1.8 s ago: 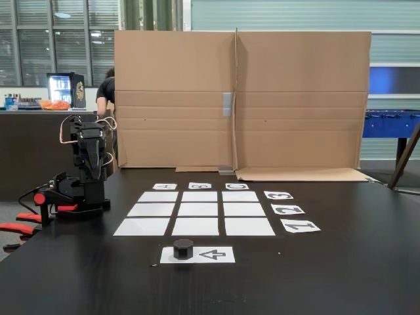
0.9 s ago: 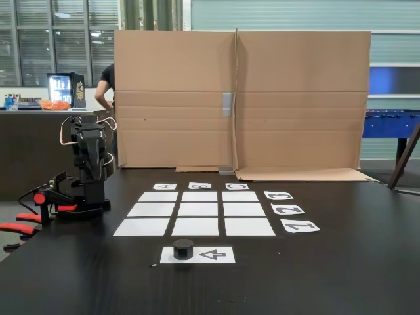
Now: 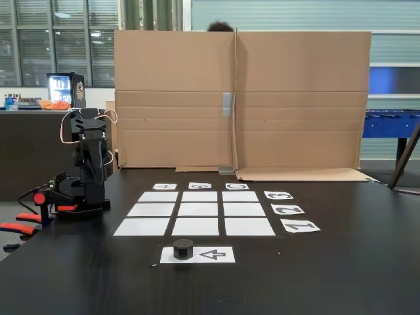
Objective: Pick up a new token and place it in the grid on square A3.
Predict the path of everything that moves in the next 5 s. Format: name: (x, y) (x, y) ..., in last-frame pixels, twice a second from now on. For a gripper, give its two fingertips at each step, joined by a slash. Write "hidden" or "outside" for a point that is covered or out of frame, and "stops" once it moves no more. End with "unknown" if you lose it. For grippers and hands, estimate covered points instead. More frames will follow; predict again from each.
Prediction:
black robot gripper: (97, 185)/(100, 184) (117, 190)/(123, 186) (137, 203)/(148, 200) (155, 221)/(174, 223) (166, 235)/(189, 236) (178, 243)/(204, 243) (180, 246)/(206, 247) (177, 249)/(201, 252) (176, 250)/(197, 254) (177, 250)/(194, 254) (179, 244)/(192, 247)

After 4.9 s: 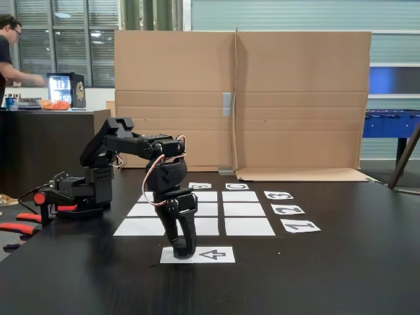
black octagonal token: (184, 249) (190, 214) (196, 180) (201, 145) (187, 149) (173, 162) (167, 174) (164, 183) (163, 188) (161, 188) (160, 186)
black robot gripper: (178, 251)/(191, 254) (184, 217)/(198, 217) (190, 184)/(205, 180) (196, 150)/(212, 144) (181, 153)/(196, 146) (167, 166)/(181, 159) (162, 178)/(175, 172) (159, 186)/(172, 181) (157, 190)/(170, 187) (156, 190)/(168, 185) (155, 188)/(168, 182)

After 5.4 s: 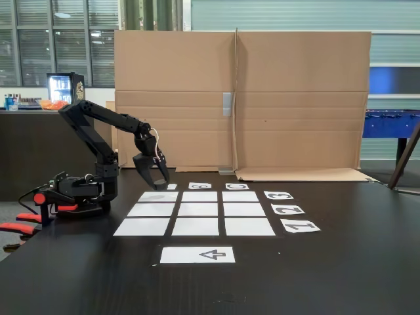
black robot gripper: (155, 188)/(168, 182) (155, 189)/(168, 182) (155, 192)/(169, 188) (155, 193)/(169, 190) (155, 194)/(173, 188) (155, 194)/(178, 186) (158, 175)/(176, 162) (161, 157)/(175, 137) (161, 134)/(169, 110) (146, 112)/(148, 86) (130, 117)/(134, 90)

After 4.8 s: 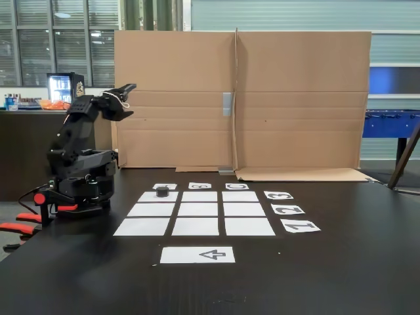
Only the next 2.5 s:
black robot gripper: (134, 112)/(136, 85) (125, 123)/(130, 98) (125, 144)/(129, 129) (125, 165)/(128, 159) (124, 167)/(127, 163) (123, 169)/(125, 166)

